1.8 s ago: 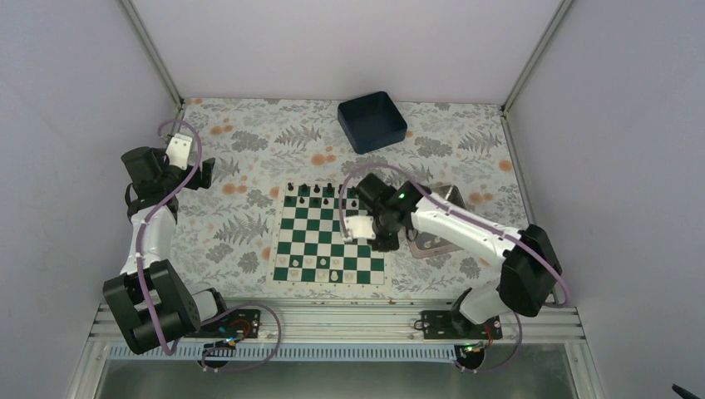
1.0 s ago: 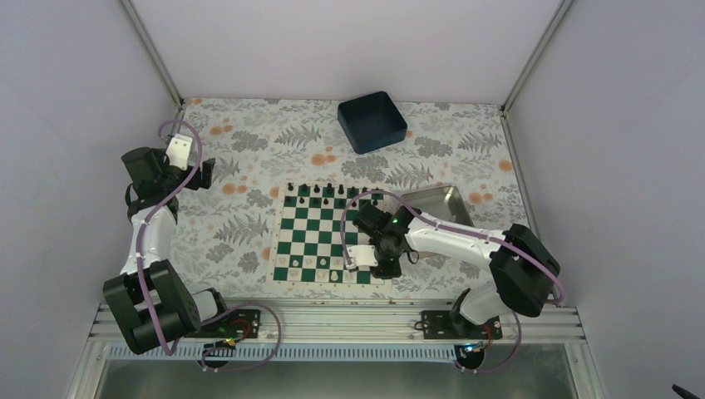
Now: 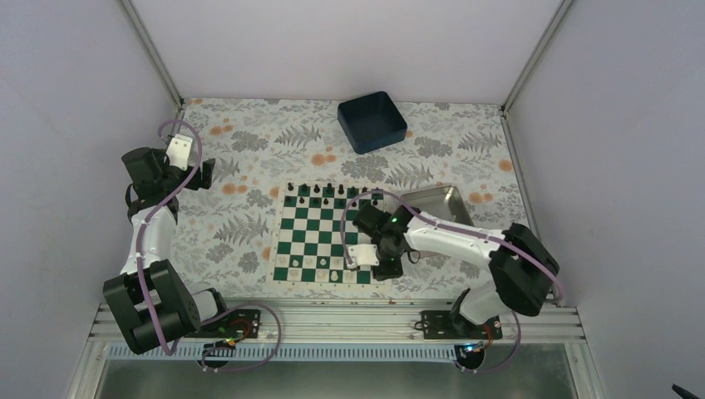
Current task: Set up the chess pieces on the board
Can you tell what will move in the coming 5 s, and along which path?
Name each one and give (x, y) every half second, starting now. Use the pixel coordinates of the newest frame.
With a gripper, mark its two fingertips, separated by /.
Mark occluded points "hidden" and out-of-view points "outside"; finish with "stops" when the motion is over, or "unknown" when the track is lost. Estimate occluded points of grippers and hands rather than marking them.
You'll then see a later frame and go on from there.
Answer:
robot's right gripper: (380, 278)/(378, 264) (442, 211)/(448, 198) (453, 214)/(459, 203) (454, 217)/(459, 207) (456, 222)/(461, 213) (456, 218)/(457, 216) (425, 197)/(426, 195) (366, 240)/(365, 239) (350, 266)/(350, 264) stops

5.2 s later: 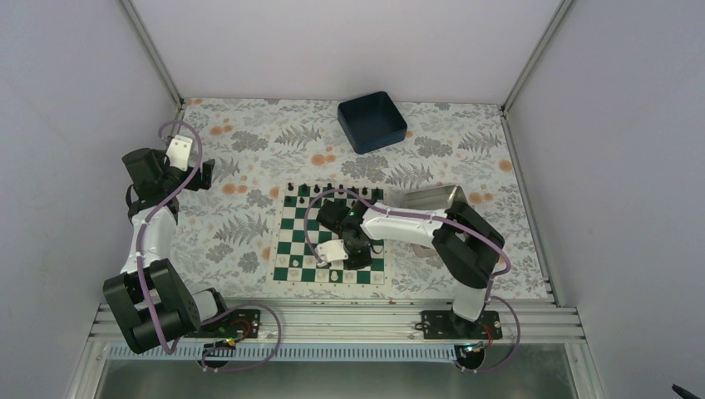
robot's right gripper: (352, 265)/(351, 260) (364, 247)/(362, 234) (428, 204)/(432, 192) (418, 217)/(421, 204) (415, 217)/(416, 213) (414, 195)/(415, 193) (332, 215)/(331, 212) (285, 256)/(284, 254) (281, 274)/(279, 272) stops

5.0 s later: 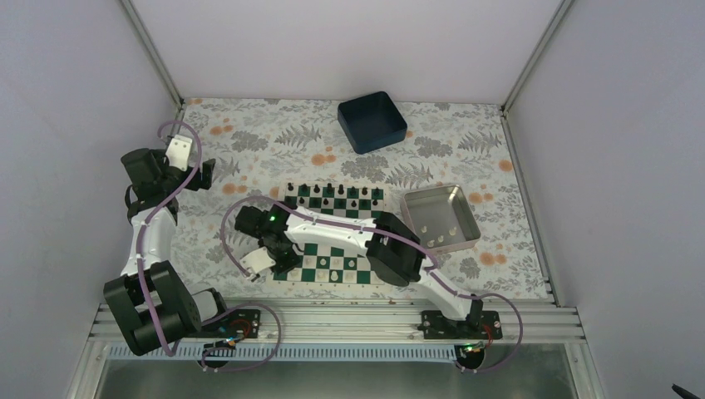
robot's right gripper: (279, 269)/(277, 267) (280, 271)/(278, 269) (281, 273)/(275, 263) (336, 173)/(336, 157) (438, 213)/(443, 201) (448, 225)/(454, 214) (452, 234)/(457, 226) (455, 222)/(456, 221) (398, 202)/(398, 199) (359, 245)/(359, 243) (349, 261)/(349, 259)

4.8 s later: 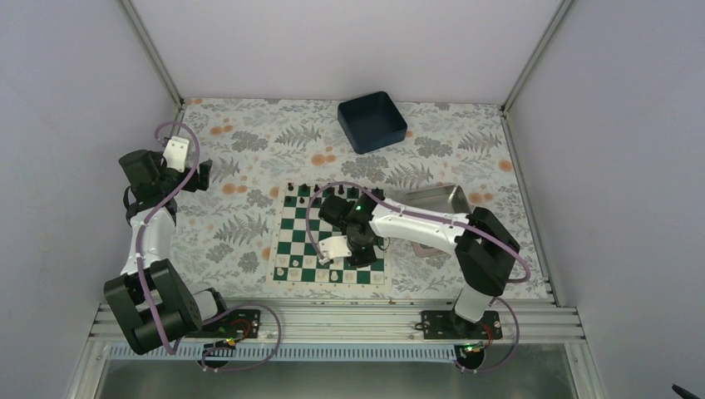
robot's right gripper: (355, 262)/(354, 260) (321, 260)/(320, 258) (308, 266)/(307, 263) (307, 270)/(306, 268) (309, 274)/(308, 271) (309, 275)/(306, 269) (308, 261)/(304, 253) (388, 200)/(389, 191) (424, 227)/(427, 217) (421, 234)/(424, 225) (424, 233)/(427, 225)

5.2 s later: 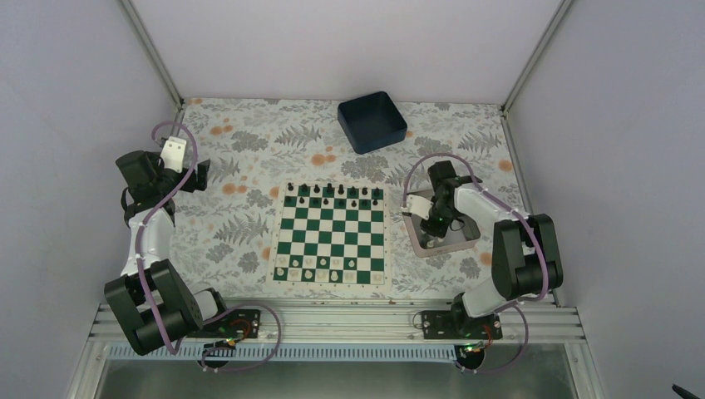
robot's right gripper: (426, 231)/(428, 227) (424, 231)/(426, 227) (425, 228)/(426, 226) (405, 211)/(405, 208) (371, 255)/(370, 252) (364, 264)/(364, 262) (363, 266)/(363, 263) (367, 260)/(366, 249) (426, 211)/(432, 199) (438, 231)/(444, 220) (439, 238)/(445, 228)

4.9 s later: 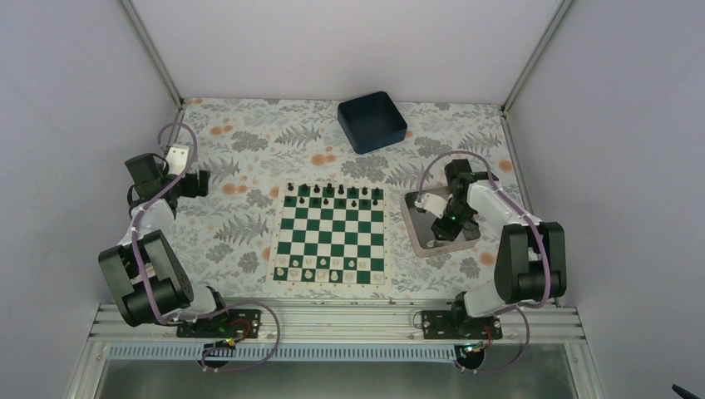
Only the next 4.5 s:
robot's right gripper: (439, 238)/(445, 228) (440, 240)/(445, 232) (442, 237)/(444, 235) (437, 205)/(437, 203) (393, 249)/(393, 247) (376, 258)/(376, 256) (378, 264)/(378, 261) (380, 270)/(379, 259) (413, 222)/(418, 207) (432, 229)/(437, 214)

